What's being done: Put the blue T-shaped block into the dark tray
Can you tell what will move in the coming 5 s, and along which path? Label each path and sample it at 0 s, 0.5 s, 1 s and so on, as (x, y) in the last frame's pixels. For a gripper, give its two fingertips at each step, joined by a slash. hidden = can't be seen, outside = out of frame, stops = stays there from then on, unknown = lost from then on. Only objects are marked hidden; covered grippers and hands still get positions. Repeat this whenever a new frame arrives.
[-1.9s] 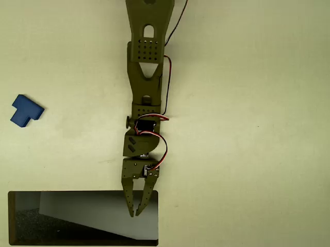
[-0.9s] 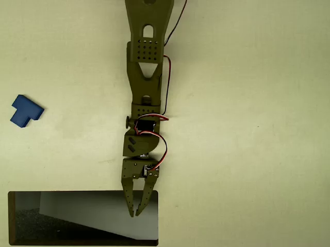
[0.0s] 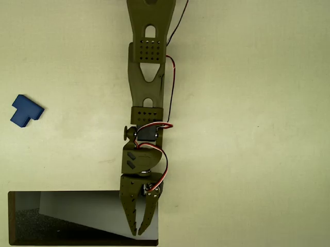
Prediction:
blue T-shaped block: (26, 110) (26, 110) (26, 110) (27, 111) (33, 118) (46, 134) (63, 156) (67, 163) (77, 174) (93, 178) (108, 182)
olive green gripper: (135, 236)/(139, 235) (115, 157)/(121, 158) (49, 101)/(54, 103) (6, 72)/(10, 75) (16, 94)/(20, 97) (33, 121)/(37, 124) (46, 144)/(50, 146) (39, 149)/(44, 151) (56, 169)/(61, 171) (58, 157)/(63, 159) (56, 140)/(61, 142)

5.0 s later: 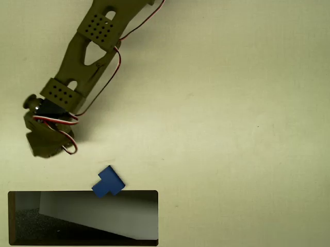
olive green gripper: (56, 140)/(61, 142) (110, 142)/(115, 143) (99, 194)/(104, 193) (112, 218)/(117, 217) (127, 218)/(132, 217) (136, 218)/(142, 217) stops

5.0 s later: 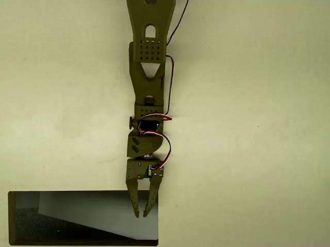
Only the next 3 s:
blue T-shaped block: hidden hidden hidden hidden hidden (11, 81) (19, 83)

